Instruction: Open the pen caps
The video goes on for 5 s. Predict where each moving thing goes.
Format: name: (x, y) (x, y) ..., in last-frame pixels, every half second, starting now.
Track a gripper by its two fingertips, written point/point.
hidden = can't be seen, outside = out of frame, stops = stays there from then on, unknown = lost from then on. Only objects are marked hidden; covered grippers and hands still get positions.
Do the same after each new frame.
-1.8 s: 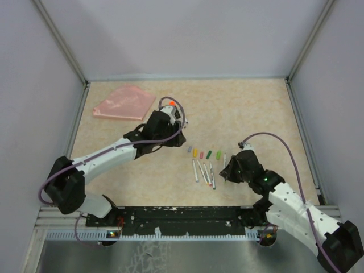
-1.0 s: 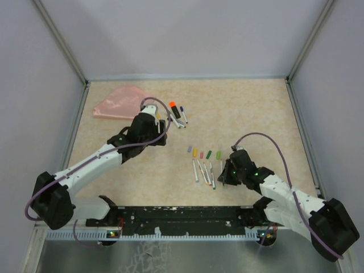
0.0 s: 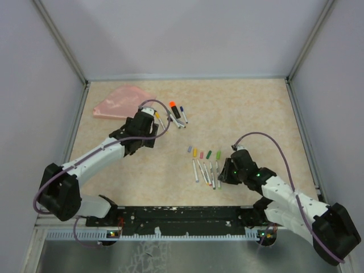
white pen body with pink end: hidden (130, 136) (130, 136) (132, 138) (136, 139) (153, 136) (173, 136) (193, 136) (198, 137) (200, 138) (202, 137)
magenta pen cap: hidden hidden (138, 128) (137, 128) (138, 129) (154, 124) (174, 123) (194, 123) (198, 124) (201, 125) (203, 124)
robot's left gripper: (132, 136)/(149, 139) (124, 136)/(137, 138) (127, 138)/(134, 138) (131, 137)/(132, 137) (135, 142)/(135, 142) (155, 137)/(155, 137) (184, 136)/(184, 136) (195, 138)/(195, 138) (199, 139)/(199, 139) (202, 140)/(202, 140) (201, 139)/(202, 139)
robot's right gripper: (219, 177)/(222, 178) (217, 168)/(221, 168) (213, 161)/(217, 161) (212, 160)/(217, 160) (210, 156)/(214, 155) (202, 150)/(209, 147) (197, 146)/(203, 145) (195, 146)/(201, 145) (193, 149)/(199, 148) (193, 148)/(197, 148) (194, 146)/(196, 146)

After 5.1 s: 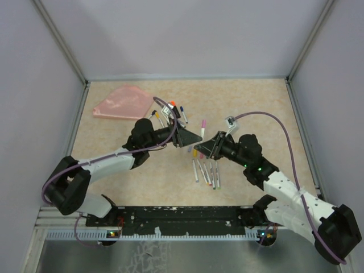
white pen body with pink end: (202, 137) (198, 141) (194, 146) (193, 147) (195, 146) (198, 144) (197, 143) (196, 151) (198, 154) stops
magenta pen cap: (204, 123) (198, 128) (192, 132) (191, 133) (192, 132) (194, 131) (190, 124) (167, 78) (170, 121) (174, 133) (178, 141)
robot's left gripper: (199, 137)/(202, 138) (179, 118)/(183, 122) (189, 127)/(191, 128) (195, 132)/(195, 132) (196, 130)/(196, 130) (199, 130)/(199, 130) (195, 122)/(195, 122) (168, 71)/(168, 71) (172, 119)/(172, 119) (180, 150)/(180, 150) (181, 150)/(182, 150)
robot's right gripper: (195, 146)/(196, 146) (193, 151)/(194, 151) (190, 156)/(190, 156) (190, 158)/(190, 157) (190, 153)/(194, 151) (192, 146)/(195, 145) (190, 143)/(191, 143) (190, 151)/(190, 151) (193, 154)/(194, 154) (194, 155)/(195, 154) (196, 157)/(196, 157)

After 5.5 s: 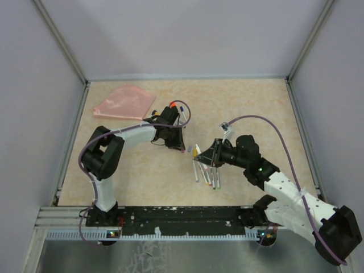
white pen body with pink end: (201, 157) (201, 157) (197, 159) (191, 162) (186, 164) (187, 167) (187, 170) stops
robot's left gripper: (182, 149)/(185, 149) (180, 147)/(184, 146) (163, 133)/(169, 133) (137, 136)/(149, 136) (132, 138)/(144, 137) (131, 140)/(143, 140) (132, 139)/(144, 139) (133, 140)/(145, 140) (137, 139)/(149, 139) (144, 137)/(161, 135) (154, 130)/(164, 128)
robot's right gripper: (196, 157)/(196, 157) (196, 158)/(196, 158) (194, 163)/(195, 162) (186, 167)/(187, 167) (184, 169)/(186, 168) (186, 171)/(187, 171) (186, 172)/(189, 171) (187, 172)/(190, 171) (181, 160)/(186, 158) (189, 141)/(199, 137) (202, 145)/(211, 143)

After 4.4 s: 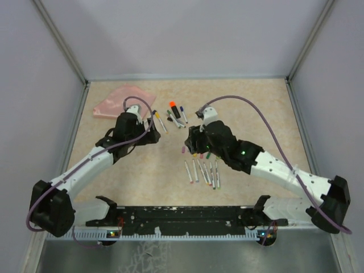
white pen body with yellow end: (162, 124) (162, 124) (162, 124) (162, 125) (160, 127) (157, 131) (160, 133) (170, 135) (177, 137) (183, 139) (184, 138)
yellow pen cap: (157, 115) hidden hidden hidden hidden hidden (160, 120) (171, 120) (178, 122) (184, 123) (184, 122)
robot's left gripper: (142, 137)/(159, 135) (155, 129)/(165, 127) (156, 124)/(165, 123) (157, 126)/(164, 125) (160, 127)/(162, 127) (155, 135)/(156, 135) (159, 135)/(160, 135) (172, 138)/(172, 138) (181, 140)/(181, 141) (184, 141)/(184, 141) (185, 140)/(185, 140)
robot's right gripper: (186, 142)/(195, 138) (201, 145)/(211, 143) (202, 145)/(211, 143) (202, 146)/(211, 145) (202, 147)/(211, 146) (198, 150)/(205, 147) (191, 147)/(196, 146) (185, 138)/(190, 138) (183, 129)/(187, 129) (181, 131)/(184, 131) (179, 134)/(180, 133)

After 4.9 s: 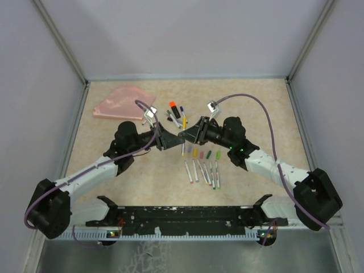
white pen body with yellow end: (184, 138) (184, 138) (185, 142) (187, 146) (188, 148) (188, 148) (188, 147) stops
yellow pen cap: (184, 122) (184, 122) (185, 127) (185, 131) (186, 133) (186, 134) (185, 132) (185, 131) (186, 131) (186, 130) (182, 119)
robot's left gripper: (184, 140)/(185, 140) (183, 140)/(185, 141) (169, 129)/(176, 134) (173, 120)/(182, 120) (179, 128)/(190, 127) (186, 132)/(190, 131) (188, 130)/(188, 130) (188, 124)/(188, 124) (187, 126)/(190, 126) (189, 129)/(190, 129) (180, 107)/(180, 107)
robot's right gripper: (179, 134)/(181, 133) (179, 133)/(180, 133) (180, 139)/(180, 139) (182, 144)/(182, 144) (183, 145)/(183, 145) (183, 145)/(184, 145) (182, 145)/(183, 143) (181, 144)/(181, 144) (183, 146)/(183, 146) stops

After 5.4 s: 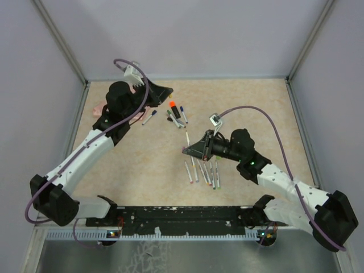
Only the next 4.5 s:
white pen body with yellow end: (190, 148) (193, 151) (194, 151) (195, 151) (194, 152) (191, 157) (179, 164) (178, 169) stops
yellow pen cap: (170, 94) (168, 133) (171, 148) (176, 150) (177, 150) (177, 150) (177, 150) hidden hidden hidden
robot's left gripper: (171, 89)/(171, 89) (169, 138)/(169, 138) (174, 147)/(174, 147) (176, 148)/(179, 148) (174, 148)/(178, 147) (161, 131)/(170, 130) (138, 137)/(152, 135) (134, 140)/(149, 139) (132, 143)/(147, 142) (132, 143)/(147, 142)
robot's right gripper: (184, 150)/(184, 150) (188, 152)/(188, 152) (189, 153)/(189, 153) (189, 152)/(190, 152) (189, 153)/(189, 153) (185, 159)/(186, 159) (175, 166)/(176, 166) (176, 170)/(177, 170) (179, 173)/(180, 173) (177, 173)/(182, 172)

